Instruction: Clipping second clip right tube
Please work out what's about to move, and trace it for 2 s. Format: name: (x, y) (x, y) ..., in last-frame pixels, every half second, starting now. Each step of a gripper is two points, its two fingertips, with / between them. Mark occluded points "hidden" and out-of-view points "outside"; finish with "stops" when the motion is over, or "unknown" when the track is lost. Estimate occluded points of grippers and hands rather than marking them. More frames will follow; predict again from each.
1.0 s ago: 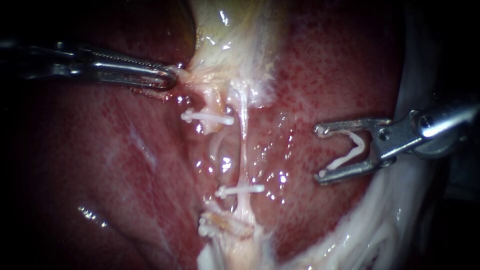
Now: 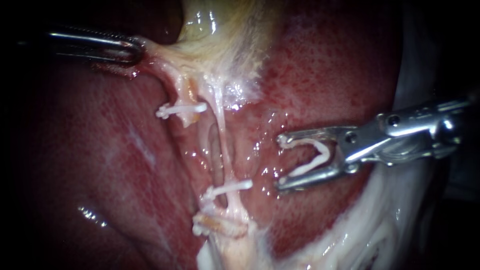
white surgical clip: (310, 157) (266, 158) (236, 173) (230, 174) (229, 180)
right gripper: (280, 140)/(277, 185) (240, 144)/(235, 182) (211, 164)/(209, 196) (199, 166)/(205, 197) (200, 180)/(203, 192)

